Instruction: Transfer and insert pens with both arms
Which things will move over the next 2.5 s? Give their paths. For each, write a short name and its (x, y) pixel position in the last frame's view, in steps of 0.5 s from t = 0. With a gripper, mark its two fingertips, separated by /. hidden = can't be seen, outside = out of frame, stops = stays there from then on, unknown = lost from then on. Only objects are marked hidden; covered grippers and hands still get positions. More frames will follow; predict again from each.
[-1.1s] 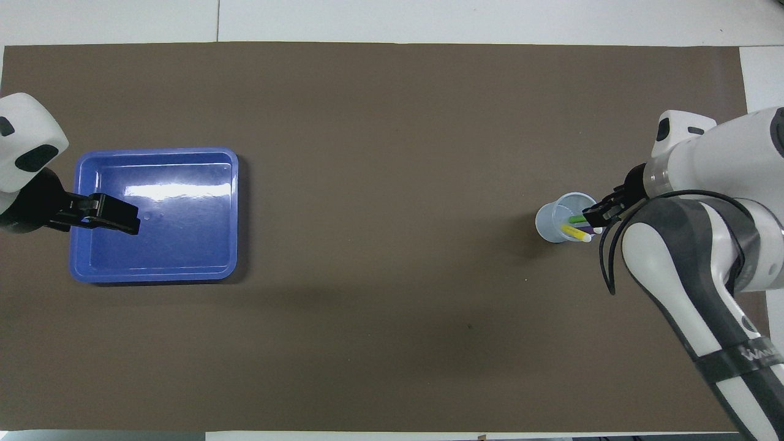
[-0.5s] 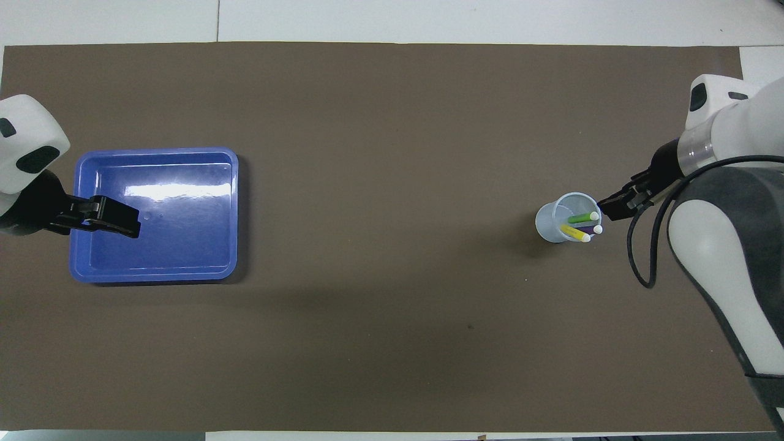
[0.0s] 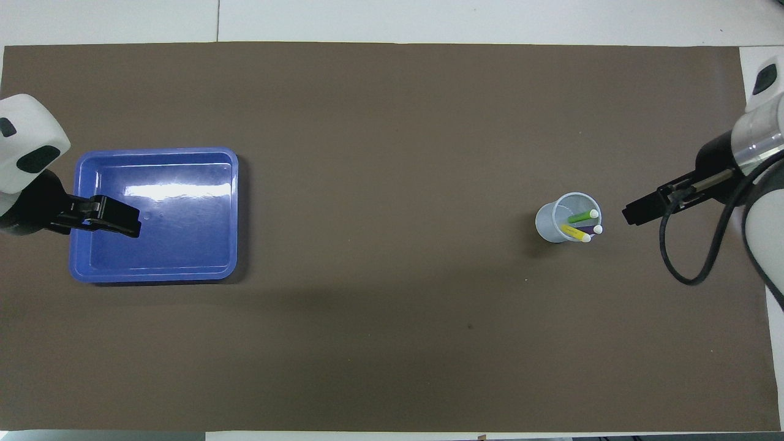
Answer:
robot's right gripper: (716, 194)/(657, 217) (725, 209)/(665, 225) (726, 212)/(665, 223) (728, 211)/(666, 223) (729, 207)/(667, 219) (734, 195)/(671, 207)

